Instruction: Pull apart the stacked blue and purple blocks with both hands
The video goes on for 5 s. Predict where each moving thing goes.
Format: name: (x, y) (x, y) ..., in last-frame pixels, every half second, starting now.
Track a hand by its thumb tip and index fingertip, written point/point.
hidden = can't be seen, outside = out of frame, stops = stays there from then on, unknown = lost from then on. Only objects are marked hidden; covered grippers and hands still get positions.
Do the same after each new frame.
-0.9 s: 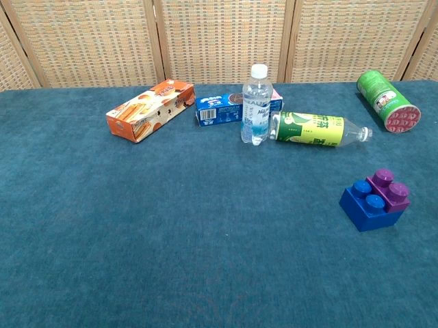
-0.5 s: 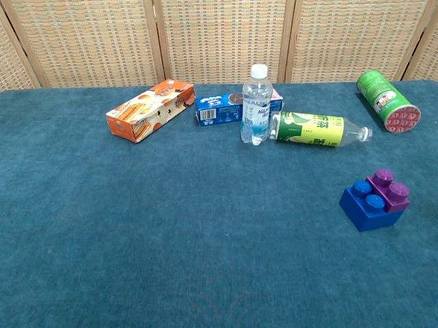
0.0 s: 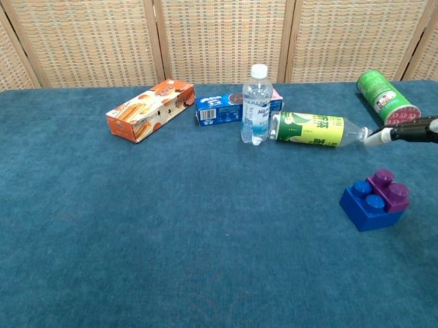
blue block: (370, 206) (370, 206) (370, 206) (361, 195) (325, 159) (263, 129) (221, 121) (210, 123) (208, 120) (206, 115) (168, 115)
purple block: (387, 190) (387, 190) (387, 190) (381, 180) (347, 146) (287, 116) (244, 108) (233, 111) (230, 109) (233, 101) (257, 90)
left robot hand: outside outside outside outside outside (76, 145)/(103, 65) (116, 141)/(140, 65) (168, 145)/(185, 73) (200, 146)/(205, 83) (199, 140)/(199, 82) (159, 137)/(163, 85)
right robot hand: (437, 205)/(364, 143) (429, 215)/(356, 154) (412, 213)/(359, 173) (398, 203)/(358, 165) (356, 171)/(329, 131) (291, 143)/(272, 100) (244, 135)/(238, 93) (233, 138)/(228, 95) (229, 135)/(228, 92) (233, 127)/(233, 82) (257, 116)/(257, 72)

